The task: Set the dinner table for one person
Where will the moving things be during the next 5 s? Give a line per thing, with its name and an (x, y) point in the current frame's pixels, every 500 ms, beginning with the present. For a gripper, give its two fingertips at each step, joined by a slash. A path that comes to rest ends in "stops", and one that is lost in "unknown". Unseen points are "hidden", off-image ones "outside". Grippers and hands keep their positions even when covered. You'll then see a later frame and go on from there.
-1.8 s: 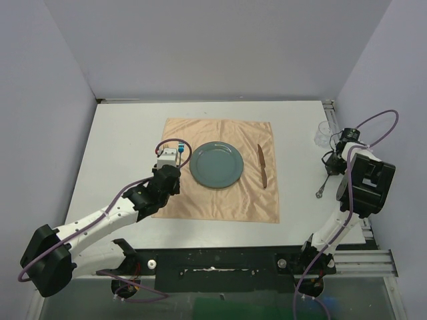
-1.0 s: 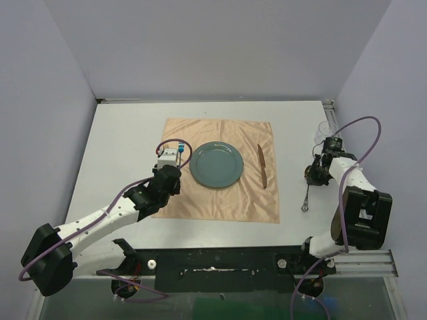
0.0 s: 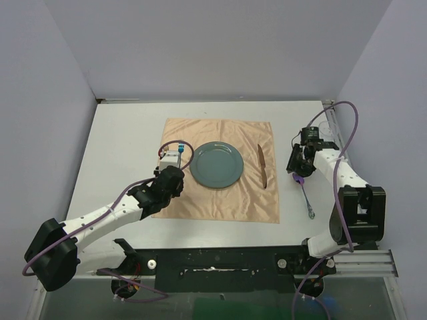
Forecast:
iridescent metal spoon: (304, 193) (304, 193) (304, 193) (305, 193) (309, 192) (304, 183) (285, 169) (264, 162) (255, 156) (247, 161) (247, 164)
robot's right gripper: (289, 172)/(296, 174) (296, 184)/(304, 187) (297, 194)/(305, 195) (301, 192)/(310, 193) (309, 192)/(311, 193) (303, 183)/(305, 183) (291, 164)/(293, 164) (256, 162)/(257, 162) (252, 157)/(253, 158) (246, 162)/(247, 163) (245, 166)/(246, 166)

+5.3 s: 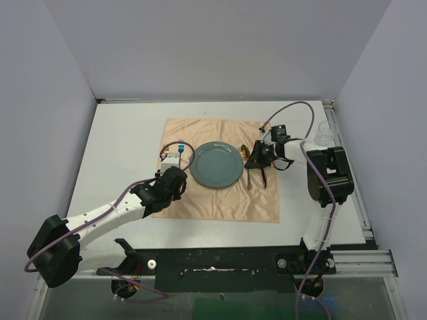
robot's left gripper: (169, 188)/(175, 188) (169, 188)/(175, 189) (171, 189)/(177, 189) (172, 181)/(178, 181) (172, 168)/(178, 168) (163, 167)/(170, 166) (161, 165)/(168, 164) (158, 166)/(165, 164) (155, 167)/(162, 165) (151, 167)/(158, 166) (150, 168)/(157, 166)
robot's right gripper: (246, 166)/(247, 167) (247, 166)/(250, 167) (253, 158)/(257, 159) (238, 157)/(241, 156) (256, 165)/(259, 164) (268, 178)/(271, 178) (287, 154)/(291, 155) (276, 134)/(280, 135) (272, 125)/(276, 126) (266, 126)/(271, 127) (265, 126)/(267, 127)

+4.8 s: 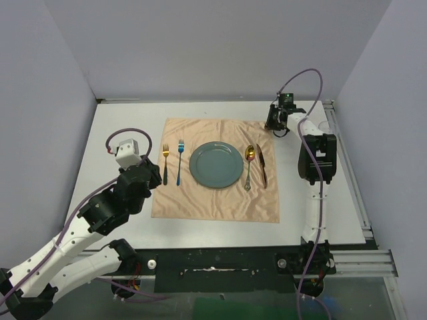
robot's left gripper: (151, 168)/(157, 166) (151, 168)/(158, 166) (150, 168)/(157, 166) (148, 167)/(155, 165) (147, 167)/(154, 165) (150, 167)/(157, 165) (157, 170)/(164, 169) (148, 170)/(155, 168) (150, 172)/(157, 170) (144, 173)/(152, 171) (141, 175)/(149, 173)
robot's right gripper: (266, 127)/(269, 128) (266, 126)/(268, 126) (266, 123)/(268, 123) (268, 122)/(270, 123) (268, 121)/(270, 121) (265, 123)/(270, 125) (265, 97)/(268, 97) (260, 132)/(262, 132) (261, 125)/(263, 125) (262, 127)/(263, 127) (260, 123)/(262, 123)

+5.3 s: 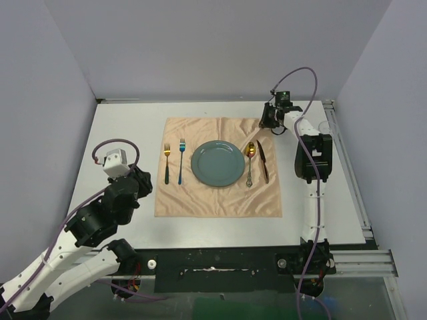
robot's left gripper: (141, 175)/(148, 173) (154, 177)/(161, 175) (156, 177)/(162, 175) (160, 179)/(166, 177) stops
robot's right gripper: (259, 125)/(262, 125) (258, 101)/(261, 101) (248, 162)/(252, 161) (256, 166)/(260, 165) (258, 167)/(262, 167) (265, 168)/(269, 168) (264, 167)/(269, 167) (263, 161)/(267, 161) stops

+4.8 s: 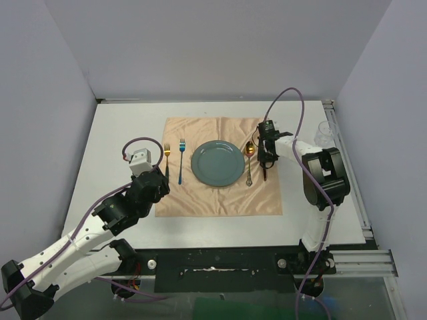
copper table knife: (264, 159) (266, 164) (267, 164) (268, 165) (268, 161) (271, 156) (278, 154) (280, 153) (283, 153) stops
robot's right gripper: (262, 161)/(265, 161) (265, 165)/(268, 165) (268, 164)/(271, 164) (267, 167)/(270, 167) (267, 165)/(271, 165) (265, 152)/(269, 152) (267, 159)/(271, 159) (278, 161)/(282, 161) (278, 159)/(284, 160) (279, 158)/(286, 160) (279, 157)/(283, 158)

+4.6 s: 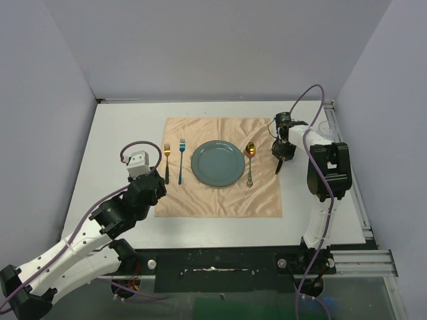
copper table knife: (284, 153) (283, 156) (283, 158) (278, 159) (272, 159) (268, 162) (267, 167) (267, 164) stops
robot's right gripper: (279, 158)/(286, 160) (279, 157)/(282, 158) (280, 160)/(283, 161) (271, 158)/(274, 159) (266, 160)/(269, 160) (266, 166)/(269, 166) (265, 171)/(268, 171) (265, 168)/(268, 168) (264, 164)/(268, 164) (264, 167)/(267, 167) (261, 167)/(270, 167)

